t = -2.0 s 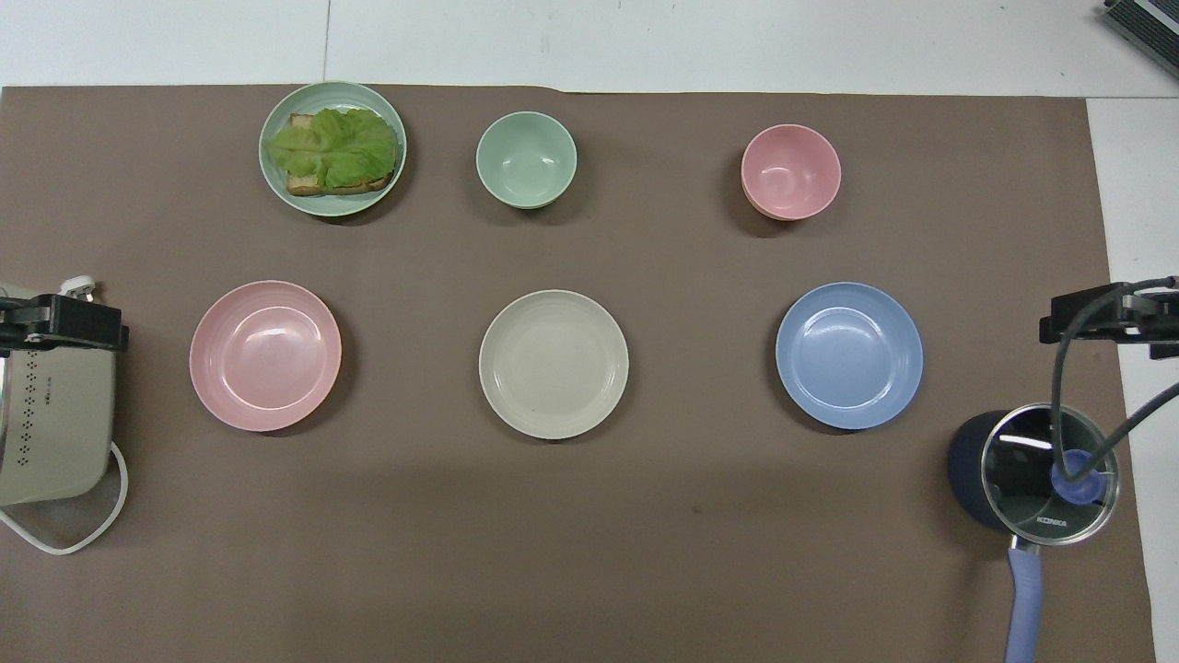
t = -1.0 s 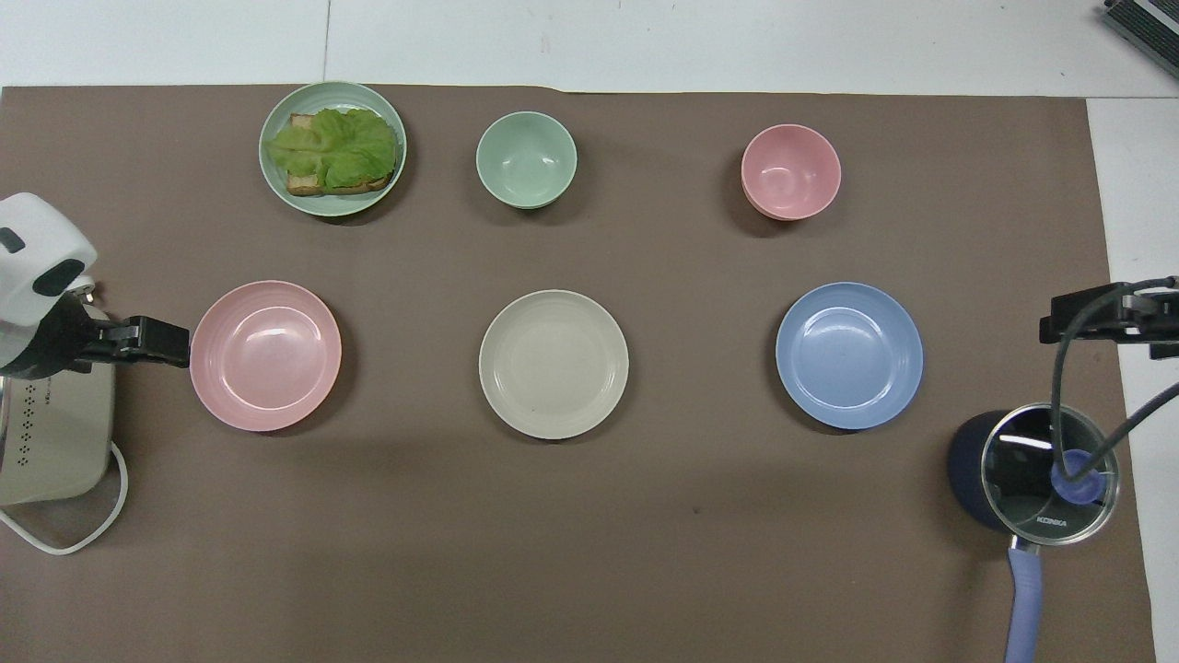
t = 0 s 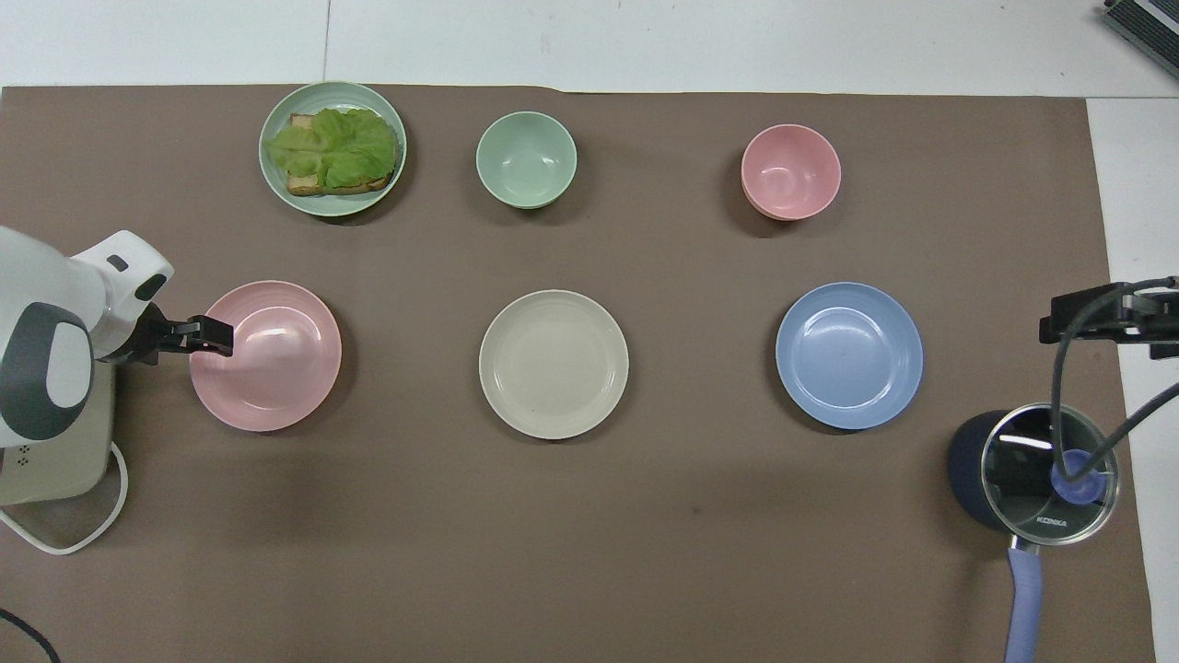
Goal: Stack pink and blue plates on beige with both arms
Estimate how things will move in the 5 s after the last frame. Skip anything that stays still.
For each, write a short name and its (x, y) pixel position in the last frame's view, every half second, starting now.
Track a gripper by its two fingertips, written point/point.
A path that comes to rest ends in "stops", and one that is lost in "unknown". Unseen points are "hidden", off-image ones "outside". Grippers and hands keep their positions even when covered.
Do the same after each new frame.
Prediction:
pink plate: (265, 355) (265, 355) (268, 358) (280, 361) (308, 356) (400, 352) (495, 349) (545, 358) stops
robot's left gripper: (224, 346)/(154, 354) (222, 357)/(154, 367) (218, 372)/(182, 377) (200, 378)/(194, 379) (209, 370)/(206, 371) (318, 367)/(314, 368) (427, 370)/(424, 371) (483, 384)/(480, 386) (488, 389)/(485, 390) (496, 383)/(476, 391) (507, 357)/(446, 383)

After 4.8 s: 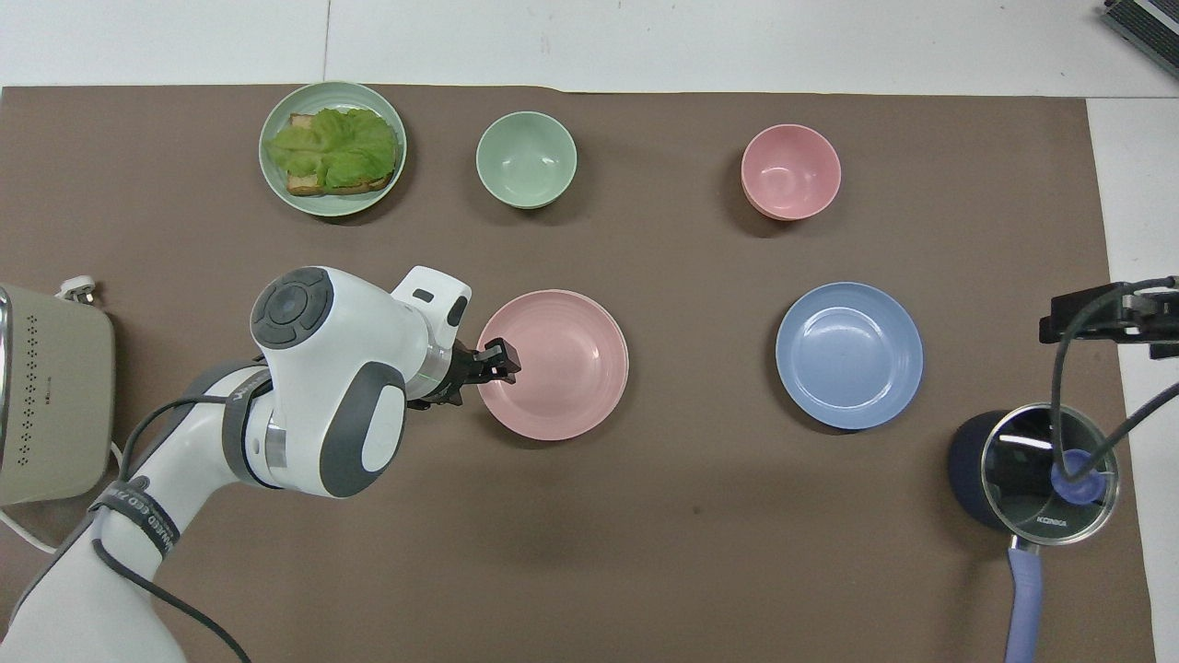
blue plate: (849, 355) (849, 355) (849, 355) (849, 355) (849, 355) (849, 355) (849, 355) (850, 355) (853, 347) (853, 330) (807, 324)
robot's left gripper: (508, 373)/(462, 393) (446, 330)/(381, 353) (294, 320)/(219, 332) (206, 320)/(118, 326) (154, 326)/(54, 330) stops
robot's right gripper: (1152, 347)/(1049, 331) (1152, 347)/(1049, 331) (1152, 347)/(1049, 331) (1151, 346)/(1049, 332) (1153, 330)/(1058, 322) (1038, 319)/(965, 316) (976, 324)/(911, 323) (954, 335)/(898, 334) (921, 340)/(913, 339) (944, 315)/(941, 315) (900, 313)/(897, 314)

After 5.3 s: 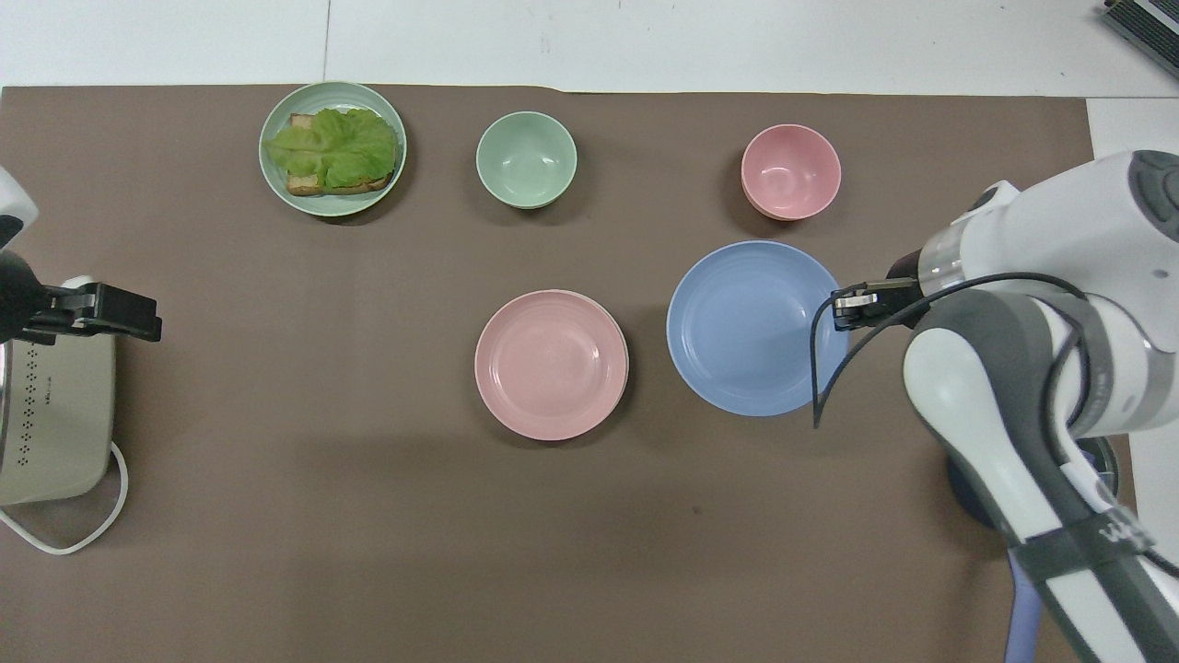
blue plate: (757, 328) (657, 338) (592, 359) (545, 384) (552, 373) (556, 362) stops
robot's right gripper: (842, 322)/(838, 322) (750, 339)/(746, 338) (650, 369)/(646, 369) (619, 391)/(615, 391) (626, 381)/(623, 380) (632, 367)/(629, 366) (631, 365)/(628, 365) (659, 357)/(611, 354) (776, 307)/(706, 297) (852, 298)/(772, 283) (960, 309)/(867, 286)

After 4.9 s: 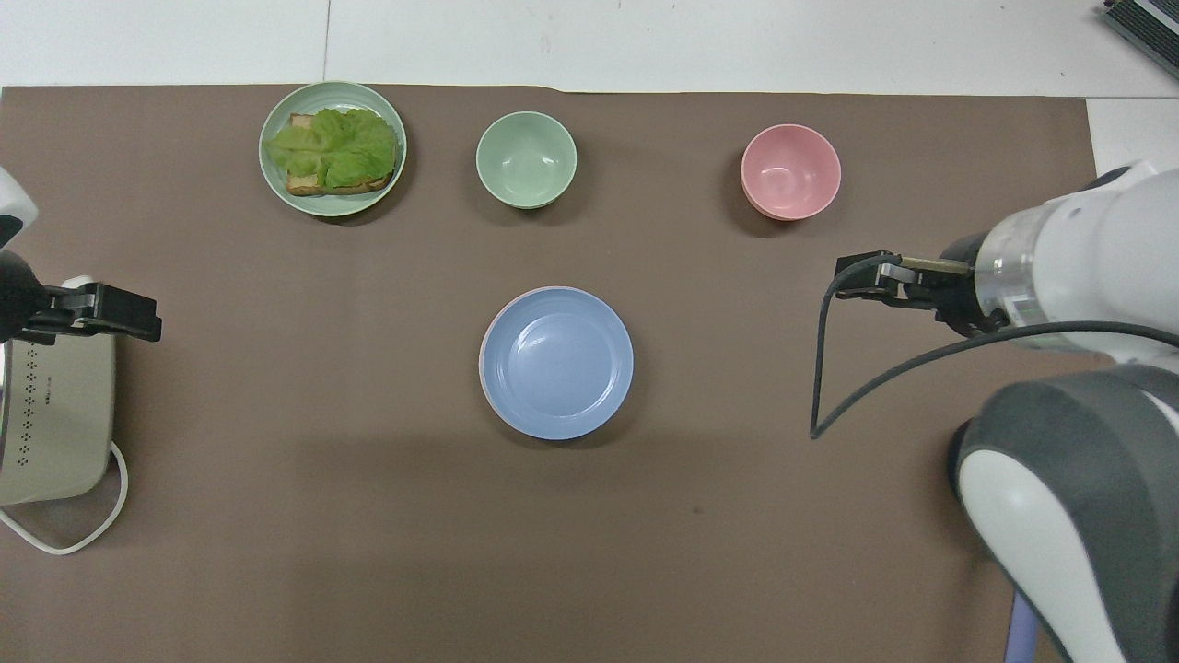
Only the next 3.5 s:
robot's right gripper: (936, 308)/(845, 287) (1052, 315)/(952, 283) (1177, 322)/(1071, 303) (1172, 340)/(1067, 325) (1161, 341)/(1055, 327) (1165, 342)/(1062, 328) (1177, 338)/(1068, 332) (1176, 338)/(1067, 333)

